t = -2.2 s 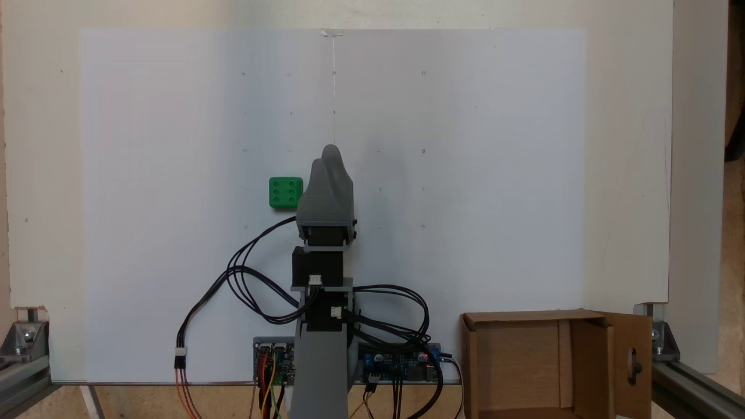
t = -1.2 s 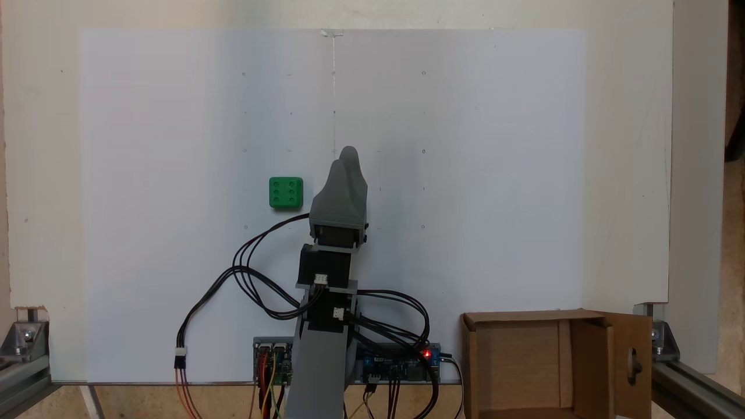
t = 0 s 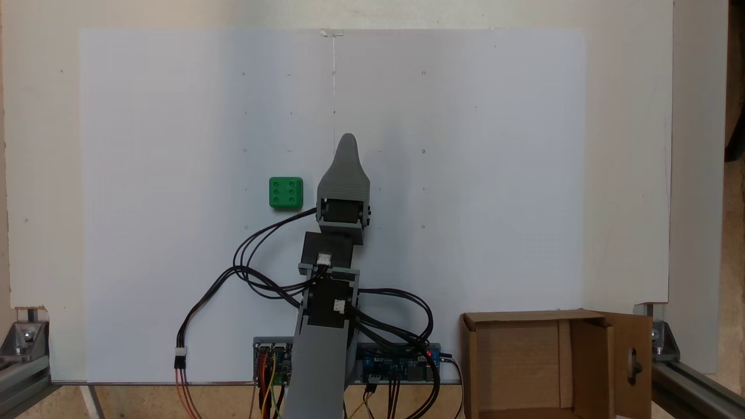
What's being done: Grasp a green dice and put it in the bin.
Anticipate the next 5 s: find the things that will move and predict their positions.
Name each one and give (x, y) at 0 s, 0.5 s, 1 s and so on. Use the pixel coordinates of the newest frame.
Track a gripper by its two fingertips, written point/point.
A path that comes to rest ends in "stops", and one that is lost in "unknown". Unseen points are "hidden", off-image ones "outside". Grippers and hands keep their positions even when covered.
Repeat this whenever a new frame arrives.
gray robot gripper: (348, 135)/(349, 144) (345, 138)/(345, 161) (337, 160)/(336, 192) (331, 154)/(329, 199) (311, 153)/(308, 205) (292, 152)/(289, 210) (279, 153)/(280, 211) (279, 154)/(280, 212) (282, 154)/(282, 212) (286, 156)/(284, 212) (289, 159)/(286, 211)

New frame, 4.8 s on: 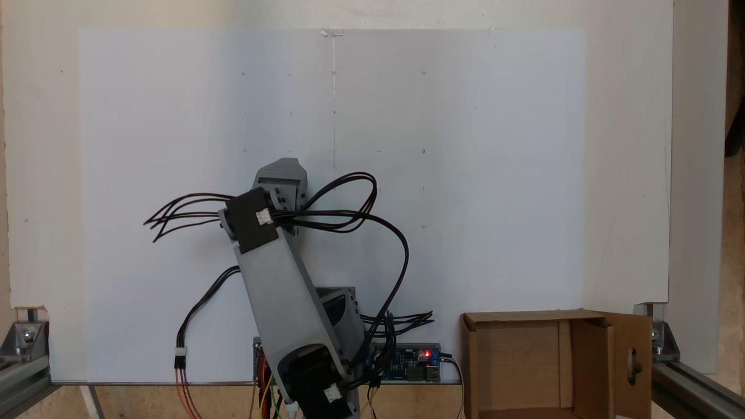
green dice: hidden hidden hidden hidden hidden hidden hidden (485, 258) (530, 369) (533, 372) (536, 375)
gray robot gripper: (289, 159)/(285, 212) (290, 158)/(286, 210) (292, 163)/(287, 210) (289, 172)/(286, 210) (311, 170)/(307, 202) (351, 158)/(343, 190) (402, 154)/(387, 185) (499, 246)/(473, 272) (547, 367)/(512, 371) (579, 346)/(528, 364) (611, 325)/(544, 357)

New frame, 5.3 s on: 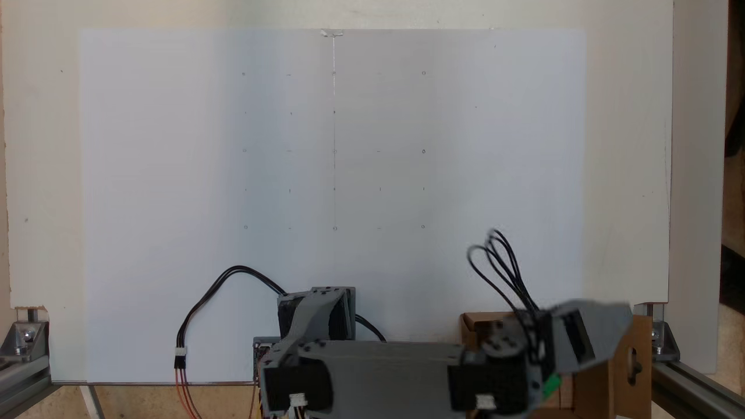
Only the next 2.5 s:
gray robot gripper: (630, 312)/(554, 353) (431, 105)/(419, 140) (340, 116)/(340, 136) (339, 132)/(342, 140) (339, 147)/(345, 143) (339, 162)/(347, 147)

